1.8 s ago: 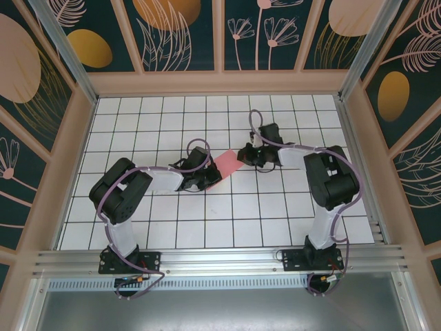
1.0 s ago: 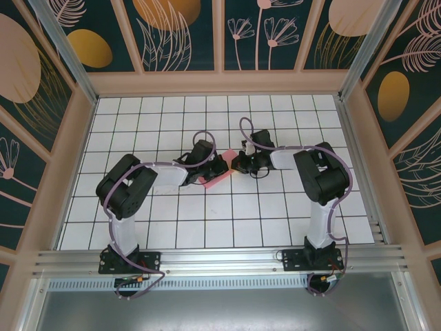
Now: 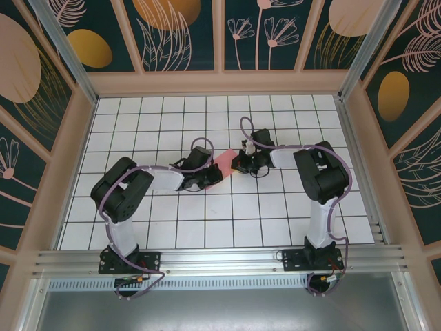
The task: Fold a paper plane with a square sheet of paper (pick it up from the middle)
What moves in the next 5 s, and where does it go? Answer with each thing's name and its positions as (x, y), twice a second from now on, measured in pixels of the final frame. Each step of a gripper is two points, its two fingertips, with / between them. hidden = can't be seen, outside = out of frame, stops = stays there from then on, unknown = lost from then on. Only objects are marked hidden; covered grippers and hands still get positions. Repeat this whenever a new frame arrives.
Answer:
robot's left gripper: (221, 178)/(221, 178) (216, 183)/(216, 182) (210, 187)/(211, 187) (206, 191)/(206, 191) (210, 175)/(210, 175) (213, 182)/(213, 182) (213, 183)/(213, 183) (212, 183)/(212, 183) (212, 184)/(212, 184) (208, 179)/(212, 178) (169, 165)/(178, 159)
robot's right gripper: (232, 168)/(232, 168) (232, 168)/(232, 168) (232, 168)/(232, 168) (232, 168)/(232, 168) (232, 168)/(232, 168) (232, 167)/(232, 167) (223, 172)/(223, 172) (223, 175)/(223, 175) (241, 160)/(242, 160) (246, 150)/(246, 150) (210, 170)/(211, 170)

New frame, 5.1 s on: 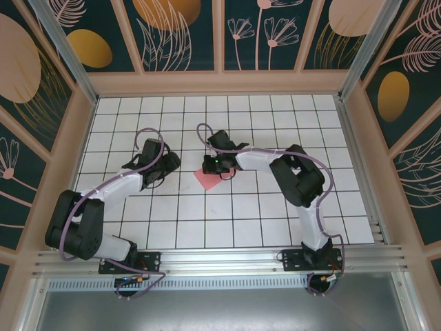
robot's left gripper: (165, 168)/(176, 161) (157, 169)/(174, 158) (162, 169)/(181, 158) (177, 170)/(193, 160) (197, 185)/(213, 176) (204, 184)/(219, 176) (208, 184)/(222, 176) (215, 178)/(227, 171) (221, 176)/(231, 170) (221, 173)/(226, 170) (222, 172)/(223, 171)
robot's right gripper: (205, 170)/(206, 170) (202, 176)/(202, 175) (219, 165)/(226, 164) (230, 163)/(238, 164) (229, 165)/(236, 167) (230, 165)/(236, 167) (231, 165)/(236, 167) (232, 165)/(235, 167) (232, 165)/(235, 166) (232, 164)/(235, 166) (228, 168)/(232, 169)

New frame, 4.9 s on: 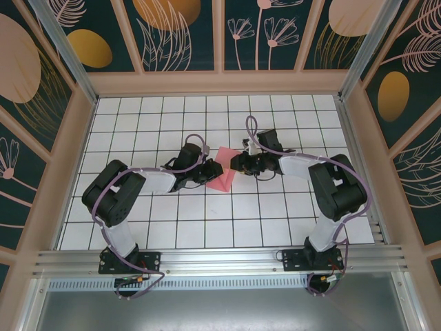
robot's left gripper: (222, 172)/(224, 171) (223, 172)/(223, 171) (223, 173)/(224, 172) (225, 176)/(226, 175) stops

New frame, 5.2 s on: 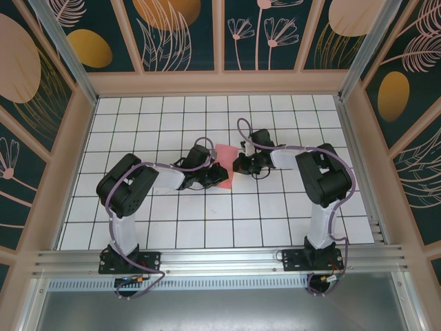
robot's left gripper: (227, 178)/(229, 177) (228, 175)/(229, 174) (226, 174)/(227, 174) (226, 175)/(227, 174) (226, 175)/(227, 174) (226, 170)/(228, 170) (224, 167)/(226, 166) stops

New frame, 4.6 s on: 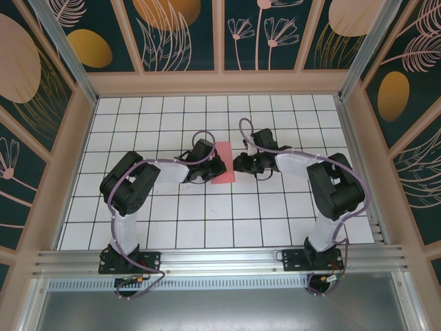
robot's right gripper: (234, 167)/(239, 168) (232, 177)/(236, 178) (232, 178)/(235, 178) (232, 175)/(234, 176) (232, 175)/(235, 176) (232, 177)/(233, 177) (233, 177)/(233, 177) (234, 174)/(237, 175) (229, 169)/(231, 170) (228, 174)/(229, 174) (233, 176)/(233, 176)

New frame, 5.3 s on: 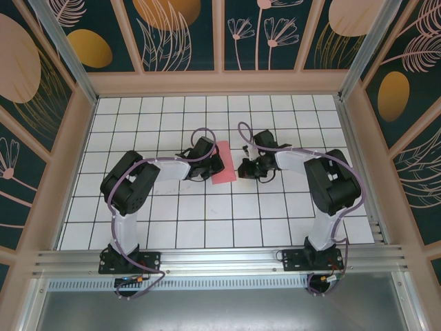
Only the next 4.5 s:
robot's left gripper: (220, 167)/(221, 167) (220, 167)/(221, 166) (220, 167)/(221, 167) (221, 167)/(221, 167) (223, 166)/(225, 165) (232, 164)/(232, 164) (230, 171)/(230, 171) (228, 172)/(228, 172) (221, 167)/(221, 167) (206, 161)/(207, 160)
robot's right gripper: (239, 176)/(240, 176) (229, 176)/(230, 176) (236, 180)/(237, 180) (235, 173)/(235, 173) (235, 176)/(235, 176) stops

